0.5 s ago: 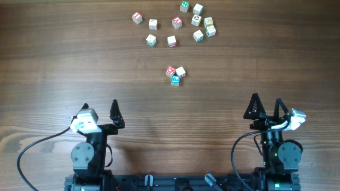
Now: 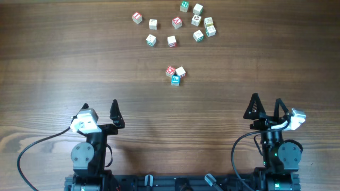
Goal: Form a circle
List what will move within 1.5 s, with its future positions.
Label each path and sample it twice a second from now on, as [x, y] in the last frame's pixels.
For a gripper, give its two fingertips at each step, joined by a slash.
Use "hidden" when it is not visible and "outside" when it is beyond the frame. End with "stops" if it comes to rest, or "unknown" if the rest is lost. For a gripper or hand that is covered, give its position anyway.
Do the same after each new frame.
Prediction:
right gripper: [256, 93]/[278, 98] [244, 96]/[274, 95] [241, 98]/[273, 94] [241, 98]/[273, 94]

